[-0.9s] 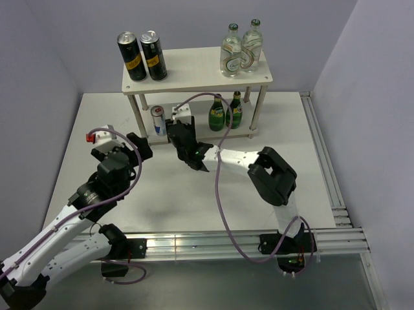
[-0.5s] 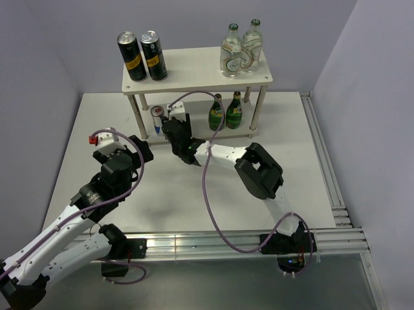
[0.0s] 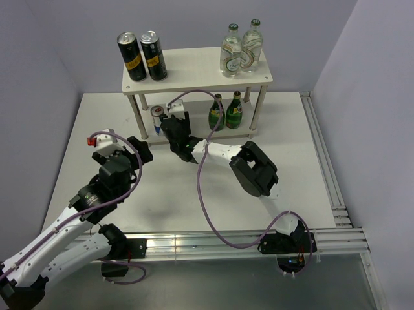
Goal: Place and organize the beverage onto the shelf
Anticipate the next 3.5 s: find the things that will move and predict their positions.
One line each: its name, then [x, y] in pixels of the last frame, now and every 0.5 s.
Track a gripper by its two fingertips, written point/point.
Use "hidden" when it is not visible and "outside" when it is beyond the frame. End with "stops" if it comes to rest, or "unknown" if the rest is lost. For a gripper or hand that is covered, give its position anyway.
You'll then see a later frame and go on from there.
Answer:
robot's left gripper: [122, 151]/[145, 142] [123, 151]/[146, 142] [123, 152]/[146, 143] [131, 151]/[155, 144] [123, 119]/[150, 115] [122, 130]/[148, 128] [117, 126]/[143, 123] [117, 126]/[143, 123]
robot's right gripper: [171, 122]/[183, 121] [169, 121]/[185, 119] [171, 128]/[191, 126] [184, 146]/[207, 144] [256, 135]/[279, 137] [256, 146]/[281, 145] stops

